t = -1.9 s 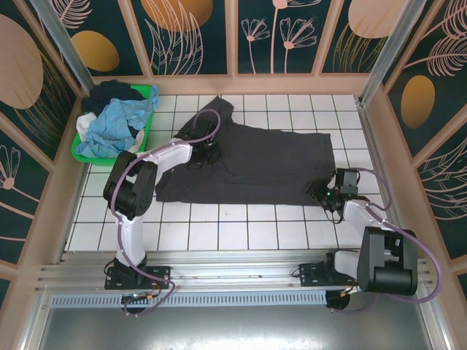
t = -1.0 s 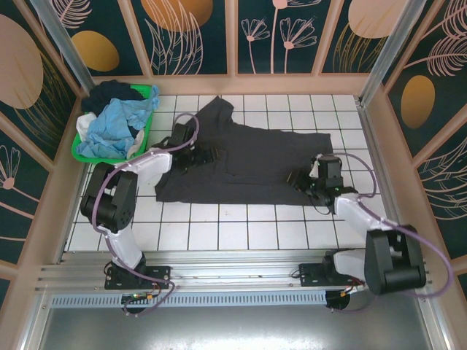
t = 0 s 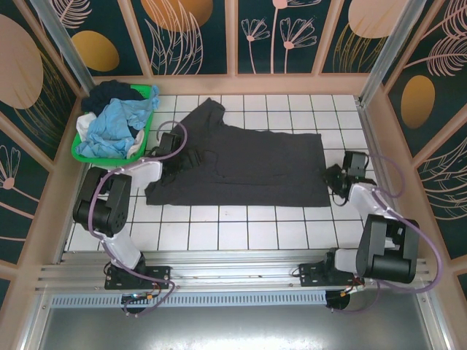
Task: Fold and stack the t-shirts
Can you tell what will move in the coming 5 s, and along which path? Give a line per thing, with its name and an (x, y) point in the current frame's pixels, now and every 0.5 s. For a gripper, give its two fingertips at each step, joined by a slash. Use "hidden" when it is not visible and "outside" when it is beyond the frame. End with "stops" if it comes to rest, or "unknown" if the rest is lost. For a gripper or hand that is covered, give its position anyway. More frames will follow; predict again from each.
left gripper: (197, 152)/(200, 163) (207, 93)/(210, 102) (212, 102)/(216, 110) (204, 104)/(208, 112) (196, 94)/(201, 105) (194, 97)/(200, 108) (196, 104)/(201, 114) (209, 101)/(213, 107) (211, 102)/(214, 106) (203, 107)/(205, 110) (192, 125)/(194, 129)
right gripper: (328, 168)/(323, 177) (317, 128)/(312, 137) (316, 119)/(311, 128) (315, 121)/(310, 130) (313, 126)/(308, 135) (312, 132)/(308, 139) (310, 136)/(307, 141) (306, 136)/(304, 141) (305, 137)/(303, 142) (307, 139)/(304, 144) (312, 145)/(310, 149)

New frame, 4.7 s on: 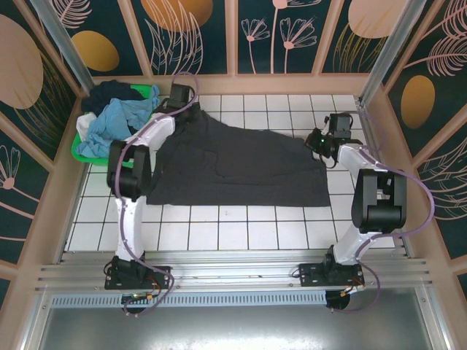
dark gray t-shirt: (234, 165) (236, 174) (239, 175) (239, 180) stops
left gripper: (199, 109)/(201, 112) (186, 140)/(188, 143) (181, 157)/(182, 161) (177, 183)/(179, 186) (180, 182)/(182, 188) (188, 172)/(190, 182) (197, 171)/(197, 182) (204, 178)/(204, 190) (209, 182)/(208, 194) (209, 171)/(209, 182) (207, 170)/(207, 179)
right gripper: (307, 140)/(305, 144) (317, 150)/(314, 154) (320, 143)/(318, 146) (322, 154)/(319, 159) (321, 156)/(317, 162) (311, 157)/(306, 165) (310, 159)/(304, 168) (310, 161)/(305, 170) (311, 162)/(306, 171) (312, 164)/(306, 173) (313, 166)/(308, 174)

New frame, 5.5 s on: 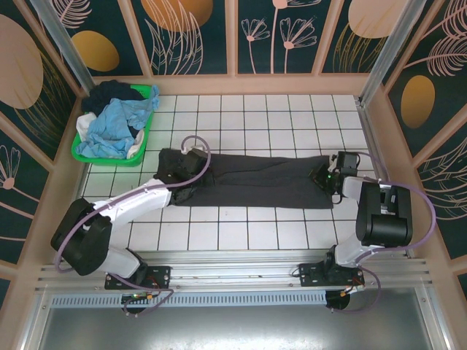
left gripper: (214, 175)/(214, 182) (217, 179)/(218, 186) (214, 163)/(215, 170) (200, 183)/(200, 189) (202, 185)/(202, 191) (206, 189)/(208, 198) (197, 180)/(199, 190) (188, 174)/(192, 186) (187, 184)/(192, 196) (206, 158)/(209, 169) (202, 178)/(205, 189)
right gripper: (314, 169)/(309, 178) (314, 169)/(309, 177) (313, 170)/(307, 179) (312, 170)/(307, 178) (313, 168)/(307, 177) (311, 165)/(306, 174) (307, 165)/(302, 174) (306, 166)/(301, 175) (306, 167)/(301, 176) (295, 164)/(290, 174) (295, 166)/(290, 175)

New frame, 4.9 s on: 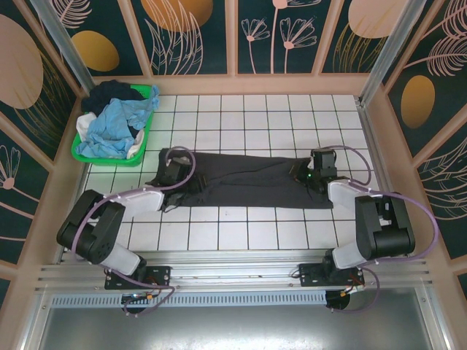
dark gray t-shirt: (242, 181) (240, 182) (240, 182) (244, 181) (247, 180) (248, 174) (249, 173) (250, 174) (239, 179) (233, 178) (231, 178)
left gripper: (204, 176)/(207, 187) (195, 186)/(198, 197) (196, 163)/(200, 173) (191, 162)/(195, 172) (202, 163)/(205, 173) (213, 126)/(216, 136) (210, 118)/(214, 128) (215, 122)/(218, 132) (233, 106)/(236, 116) (229, 115)/(231, 126) (219, 178)/(220, 190)
right gripper: (294, 166)/(289, 175) (299, 166)/(294, 176) (292, 166)/(287, 176) (307, 164)/(302, 173) (308, 165)/(303, 173) (293, 185)/(288, 194) (290, 179)/(286, 188) (284, 188)/(280, 197) (250, 207)/(247, 218) (256, 214)/(253, 225) (253, 228)/(251, 239)

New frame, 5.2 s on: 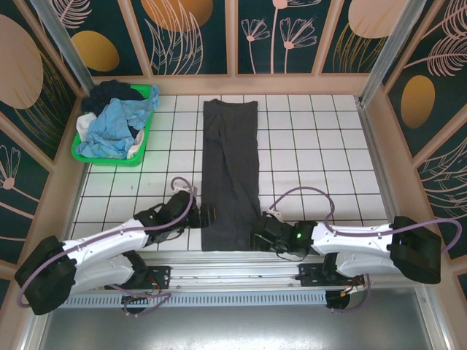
dark gray t-shirt: (231, 178) (231, 177) (231, 176) (231, 173) (231, 155) (230, 150) (230, 145) (229, 141) stops
left gripper: (215, 209)/(215, 221) (214, 219)/(214, 229) (213, 229)/(213, 237) (213, 231)/(213, 237) (216, 190)/(217, 195) (215, 172)/(216, 176) (213, 154)/(215, 158) (212, 141)/(214, 144) (212, 138)/(213, 141) (211, 131)/(212, 135) (208, 123)/(210, 132)
right gripper: (252, 235)/(250, 246) (249, 232)/(248, 241) (247, 229)/(246, 236) (246, 222)/(245, 227) (250, 193)/(250, 198) (249, 174)/(248, 178) (248, 154)/(247, 159) (248, 139)/(246, 143) (248, 133)/(247, 137) (248, 124)/(246, 129) (246, 120)/(244, 129)

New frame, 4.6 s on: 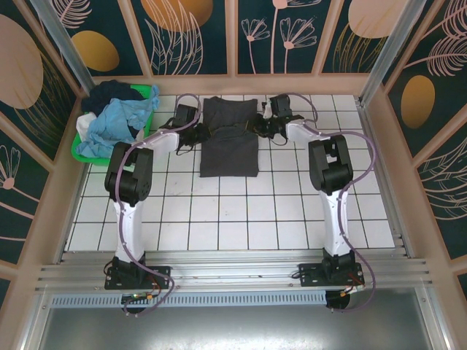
dark gray t-shirt: (230, 137) (230, 137) (230, 137) (230, 137) (230, 137) (230, 137) (230, 137) (230, 137) (230, 139) (228, 147) (228, 154)
left gripper: (210, 131)/(212, 135) (207, 122)/(209, 131) (219, 125)/(219, 135) (214, 127)/(215, 137) (213, 153)/(215, 163) (212, 147)/(213, 157) (213, 144)/(213, 153) (213, 144)/(214, 152) (212, 144)/(212, 150) (209, 149)/(209, 155) (206, 160)/(207, 166)
right gripper: (247, 123)/(246, 128) (245, 119)/(243, 129) (239, 122)/(237, 132) (236, 111)/(234, 120) (242, 137)/(240, 147) (244, 138)/(242, 148) (244, 139)/(242, 150) (245, 142)/(243, 150) (246, 144)/(244, 150) (247, 150)/(245, 156) (248, 157)/(247, 163)

